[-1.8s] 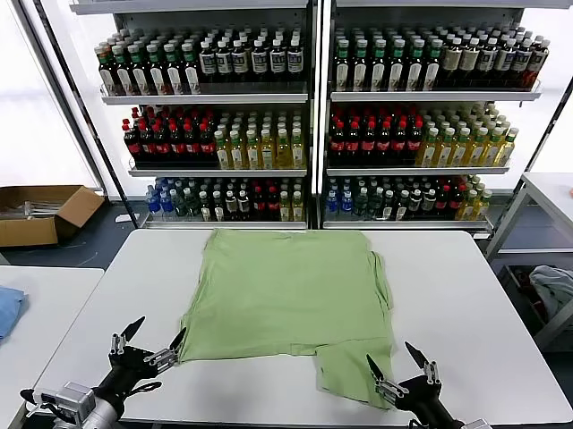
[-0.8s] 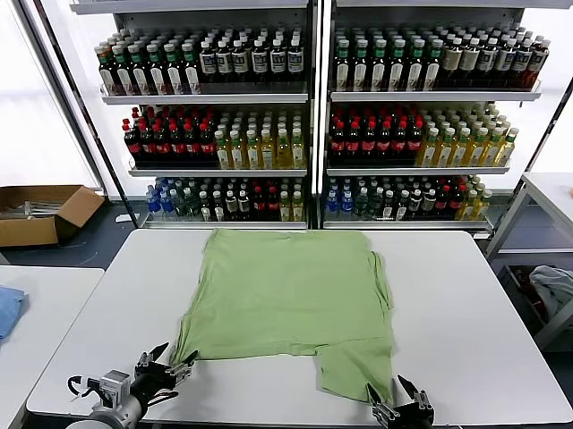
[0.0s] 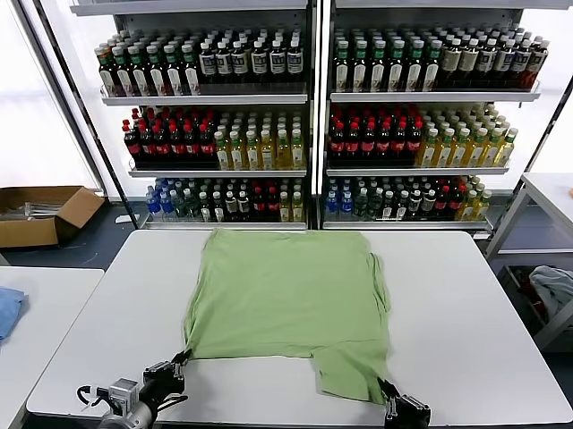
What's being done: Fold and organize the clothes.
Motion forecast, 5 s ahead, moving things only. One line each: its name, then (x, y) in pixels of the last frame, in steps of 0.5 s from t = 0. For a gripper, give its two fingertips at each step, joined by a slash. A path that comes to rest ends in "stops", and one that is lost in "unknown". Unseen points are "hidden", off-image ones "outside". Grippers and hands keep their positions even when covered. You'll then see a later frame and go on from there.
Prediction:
green polo shirt: (292, 303) (288, 306) (285, 309) (285, 310) (284, 314) (283, 318) (283, 320) (284, 309) (284, 298) (284, 293) (283, 292)
robot's left gripper: (187, 358)/(189, 358) (177, 355)/(179, 356) (179, 354)/(181, 354) (182, 353)/(184, 354) (183, 355)/(186, 355) (175, 361)/(177, 362) (166, 354)/(169, 355) (177, 322)/(179, 323) (186, 301)/(188, 301) (179, 293)/(188, 295) (163, 311)/(192, 314)
robot's right gripper: (379, 377)/(377, 378) (377, 394)/(374, 395) (390, 386)/(371, 392) (372, 386)/(354, 391) (356, 383)/(353, 384) (366, 392)/(363, 394) (369, 374)/(366, 375) (373, 326)/(370, 327) (361, 298)/(359, 298) (358, 281)/(347, 284) (380, 301)/(350, 310)

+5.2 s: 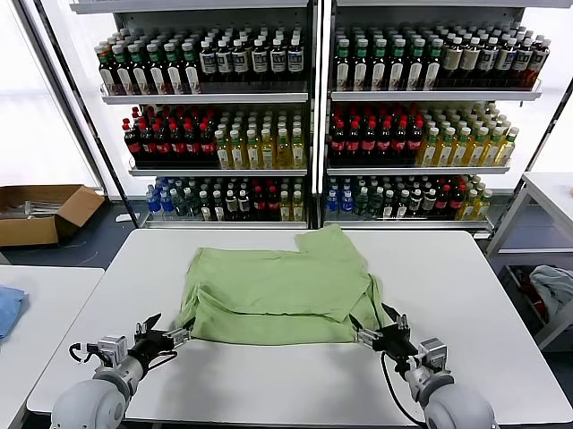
green polo shirt: (283, 292) (283, 292) (284, 299) (284, 307) (282, 322) (280, 337) stops
robot's left gripper: (163, 316)/(195, 319) (178, 321)/(194, 323) (182, 329)/(184, 329) (177, 341)/(179, 341) (170, 366)/(172, 367) (152, 362)/(166, 364) (142, 324)/(175, 327) (157, 290)/(186, 293) (172, 279)/(199, 283) (183, 284)/(209, 288) (196, 286)/(211, 288)
robot's right gripper: (382, 316)/(350, 325) (373, 334)/(358, 338) (370, 342)/(367, 342) (372, 365)/(369, 366) (376, 385)/(373, 386) (387, 359)/(368, 365) (390, 298)/(359, 307) (374, 261)/(349, 269) (359, 252)/(335, 259) (348, 259)/(328, 264) (339, 265)/(333, 266)

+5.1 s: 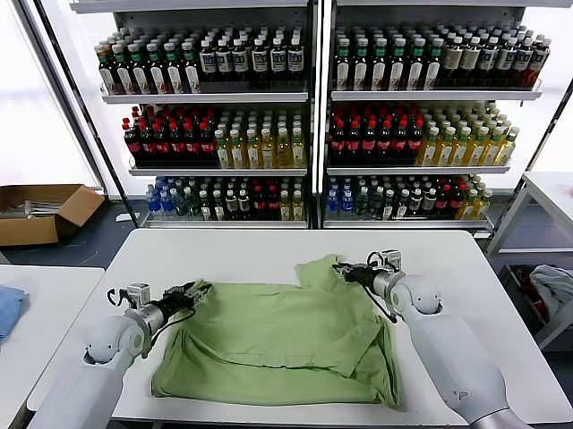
green polo shirt: (279, 340) (279, 339) (278, 339) (278, 349) (280, 363) (281, 364) (281, 364) (281, 364) (283, 364) (255, 355) (220, 345)
robot's left gripper: (198, 287)/(210, 288) (202, 279)/(203, 279) (198, 275)/(200, 275) (188, 304)/(190, 304) (182, 338)/(185, 339) (149, 332)/(173, 336) (145, 350)/(183, 348) (164, 360)/(184, 358) (181, 360)/(183, 360) (130, 335)/(133, 335) (68, 291)/(71, 291)
robot's right gripper: (337, 264)/(334, 264) (337, 253)/(335, 253) (340, 265)/(338, 265) (364, 300)/(362, 300) (381, 336)/(375, 337) (455, 305)/(428, 306) (495, 307)/(456, 306) (505, 304)/(465, 303) (503, 298)/(463, 297) (505, 294)/(464, 294) (505, 291)/(464, 292)

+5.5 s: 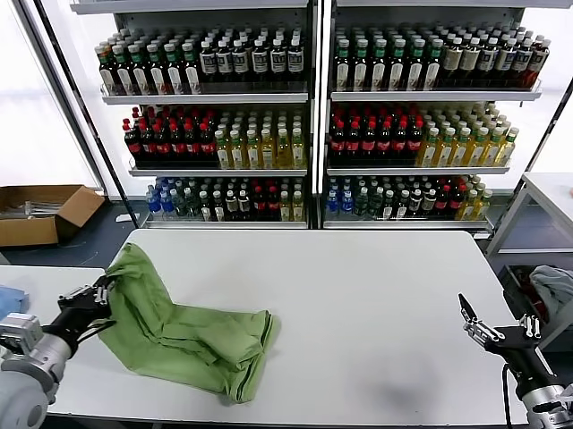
green polo shirt: (185, 334) (206, 343) (209, 347) (211, 350) (213, 350) (213, 350) (213, 350) (215, 350) (221, 351) (167, 341) (97, 320)
robot's left gripper: (118, 274)/(121, 274) (179, 294)/(181, 294) (213, 309)/(215, 309) (237, 334)/(245, 334) (243, 332)/(270, 329) (167, 321)/(200, 317) (144, 331)/(176, 326) (162, 336)/(185, 332) (179, 339)/(184, 337) (123, 327)/(126, 326) (43, 290)/(46, 289)
robot's right gripper: (501, 294)/(459, 295) (490, 302)/(448, 304) (476, 311)/(435, 314) (477, 315)/(435, 317) (473, 313)/(432, 316) (476, 316)/(435, 318) (477, 315)/(437, 317) (476, 315)/(435, 318) (475, 314)/(435, 316) (487, 309)/(448, 310) (494, 309)/(456, 308)

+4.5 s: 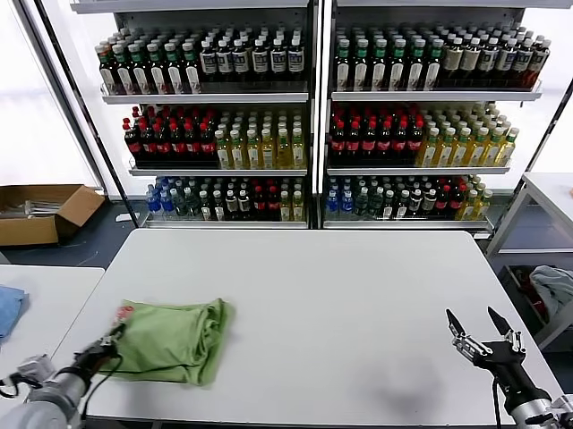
green polo shirt: (167, 341) (97, 320) (97, 315) (179, 329) (235, 337) (256, 339) (263, 341) (263, 342) (262, 344) (314, 340) (318, 340)
robot's left gripper: (123, 327)/(126, 326) (43, 290)/(46, 289) (74, 279)/(78, 278) (204, 305)/(207, 304) (279, 321)/(282, 320) (290, 312)/(304, 308) (229, 290)/(256, 278) (201, 292)/(229, 277) (192, 298)/(220, 282) (193, 304)/(221, 287) (195, 309)/(222, 292)
robot's right gripper: (487, 309)/(448, 310) (494, 309)/(456, 308) (497, 312)/(459, 311) (501, 315)/(463, 314) (492, 317)/(454, 316) (440, 316)/(406, 319) (358, 331)/(327, 337) (313, 344)/(295, 350) (313, 349)/(310, 350) (365, 341)/(362, 342) (390, 317)/(370, 324)

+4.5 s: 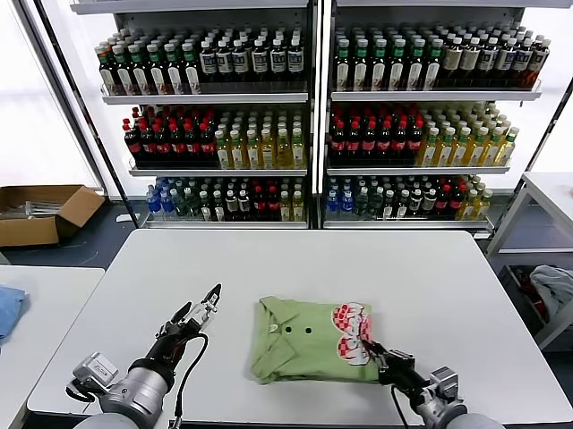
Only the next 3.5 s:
green polo shirt: (314, 340) (318, 340) (323, 339) (326, 339) (327, 339) (327, 338) (334, 337) (334, 337)
robot's left gripper: (193, 304)/(221, 287) (195, 309)/(222, 292) (191, 313)/(218, 295) (191, 312)/(217, 293) (188, 313)/(214, 295) (191, 314)/(217, 295) (183, 312)/(210, 295) (154, 298)/(188, 289)
robot's right gripper: (365, 341)/(362, 342) (390, 317)/(370, 324) (379, 326)/(348, 335) (359, 307)/(326, 315) (352, 315)/(321, 323) (369, 313)/(337, 320) (390, 292)/(356, 297) (435, 284)/(398, 288)

